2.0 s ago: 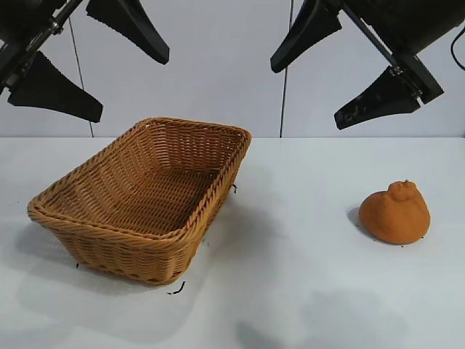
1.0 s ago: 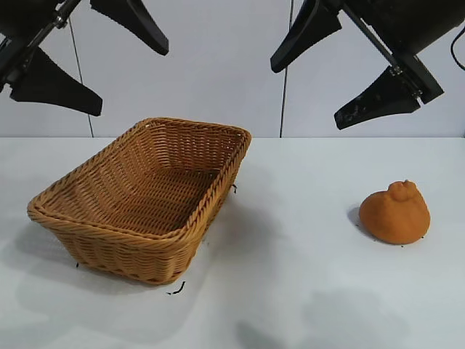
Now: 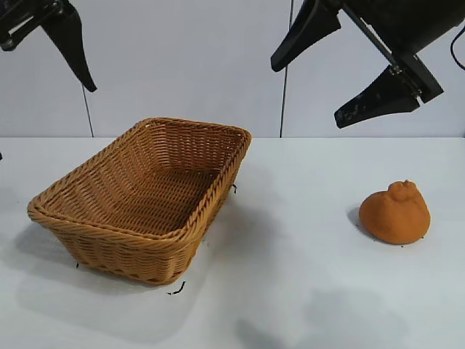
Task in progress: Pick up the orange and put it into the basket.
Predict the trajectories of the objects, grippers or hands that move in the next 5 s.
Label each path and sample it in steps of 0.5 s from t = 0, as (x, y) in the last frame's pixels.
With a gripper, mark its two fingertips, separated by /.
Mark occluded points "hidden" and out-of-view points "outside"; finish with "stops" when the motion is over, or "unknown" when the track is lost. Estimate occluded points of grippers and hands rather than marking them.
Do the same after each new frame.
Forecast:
wicker basket: (141, 199) (141, 199) (141, 199) (141, 199) (141, 199) (141, 199) (141, 199) (147, 195) (167, 162) (168, 153) (175, 170)
left gripper: (94, 91)/(1, 157) (105, 166)/(24, 234) (105, 182)/(38, 246) (112, 204)/(50, 264) (121, 226)/(68, 286) (113, 234)/(83, 280) (101, 243)/(93, 266) (103, 235)/(98, 256) (111, 188)/(106, 205) (81, 168)/(74, 183) (79, 174)/(64, 176)

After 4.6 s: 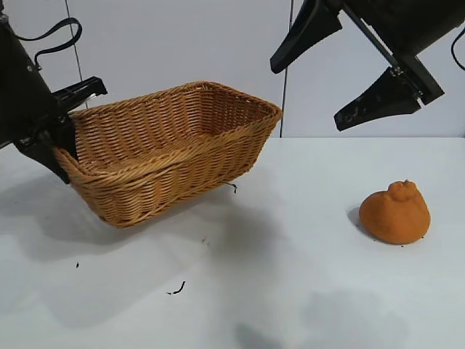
wicker basket: (167, 153) (176, 172) (180, 189) (183, 203) stops
left gripper: (76, 167)/(68, 182) (80, 175)/(63, 175) (88, 186)/(72, 182) (93, 202)/(77, 196) (122, 193)/(57, 208) (104, 118)/(39, 133) (36, 109)/(0, 125) outside outside outside outside
right gripper: (273, 70)/(337, 126) (273, 72)/(337, 128) (272, 72)/(336, 129) (272, 72)/(336, 129) (272, 72)/(336, 129) (272, 72)/(336, 129) (272, 72)/(336, 129) (272, 72)/(336, 129) (272, 72)/(336, 129) (273, 72)/(337, 129) (291, 81)/(357, 126)

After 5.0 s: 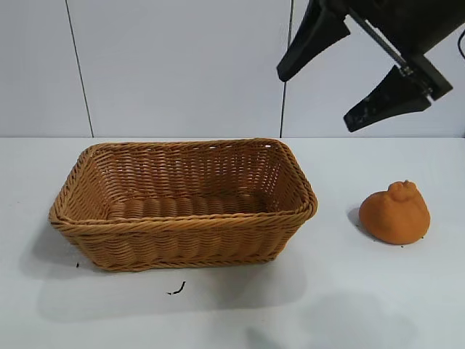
orange with knobbly top: (395, 214) (395, 214) (395, 214) (395, 214) (394, 209) (406, 137) (401, 92) (262, 96) (222, 131) (206, 173) (195, 205)
right gripper: (281, 79)/(347, 127) (393, 106)/(464, 118) (381, 163)/(456, 165) (366, 210)/(434, 214) (395, 212)/(414, 206) (407, 138)/(428, 130) (401, 93)/(424, 83) (264, 100)/(286, 88) (212, 126)/(249, 113) (182, 156)/(237, 144) (162, 154)/(232, 143)

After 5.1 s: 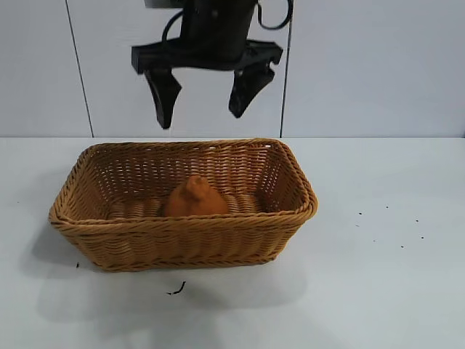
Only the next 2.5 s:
right gripper: (165, 129)/(236, 117) (258, 74)/(323, 67) (368, 65)/(436, 66) (381, 66)/(452, 68) outside outside

